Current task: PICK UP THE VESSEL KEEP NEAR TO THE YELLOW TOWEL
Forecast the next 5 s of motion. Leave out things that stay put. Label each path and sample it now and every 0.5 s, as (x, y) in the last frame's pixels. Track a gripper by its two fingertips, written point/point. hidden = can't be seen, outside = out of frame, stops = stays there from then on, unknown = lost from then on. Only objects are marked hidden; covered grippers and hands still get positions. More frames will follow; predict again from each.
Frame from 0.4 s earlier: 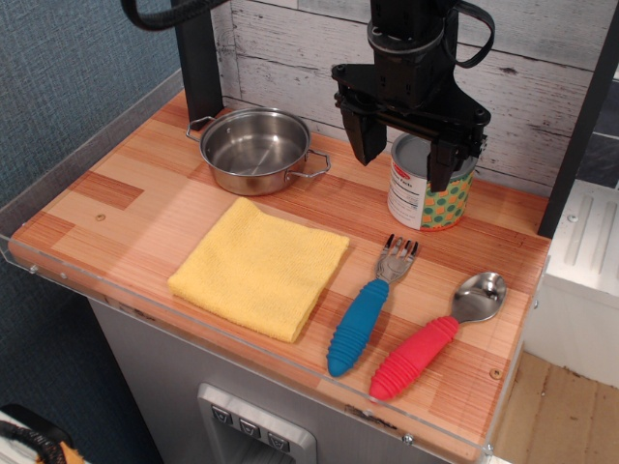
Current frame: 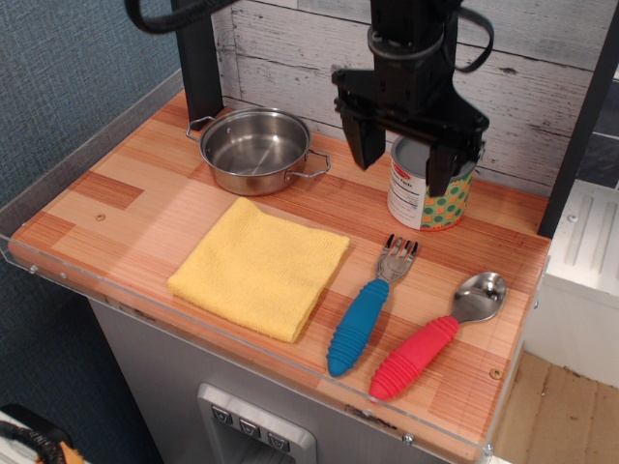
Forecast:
small steel pot: (256, 152) (256, 152) (256, 152) (256, 152) (256, 152) (254, 150) (241, 144) (229, 142) (236, 141) (242, 164) (245, 205)
black robot gripper: (365, 169)/(436, 197) (310, 162)/(371, 194) (256, 155)/(305, 190) (219, 153)/(258, 191) (240, 157)/(268, 196) (248, 173)/(266, 199) (247, 177)/(253, 188) (241, 169)/(245, 180) (249, 171)/(254, 182) (258, 198)/(263, 211) (262, 246)/(267, 259)

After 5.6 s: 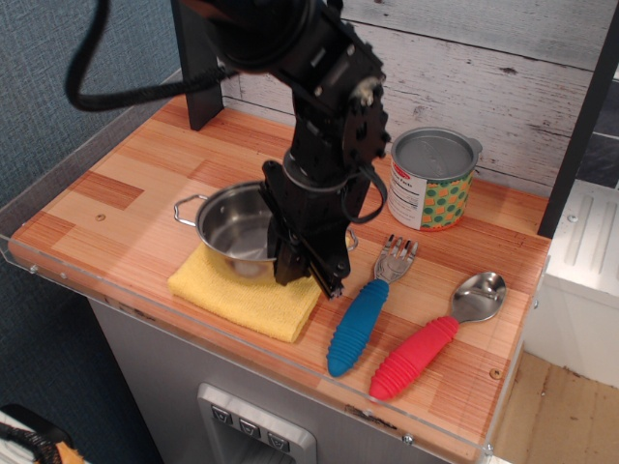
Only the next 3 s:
black robot gripper: (278, 270)/(282, 284) (278, 272)/(285, 289) (266, 261)/(287, 291) (243, 233)/(287, 276) (245, 190)/(296, 229) (257, 146)/(313, 178) (260, 129)/(319, 155)

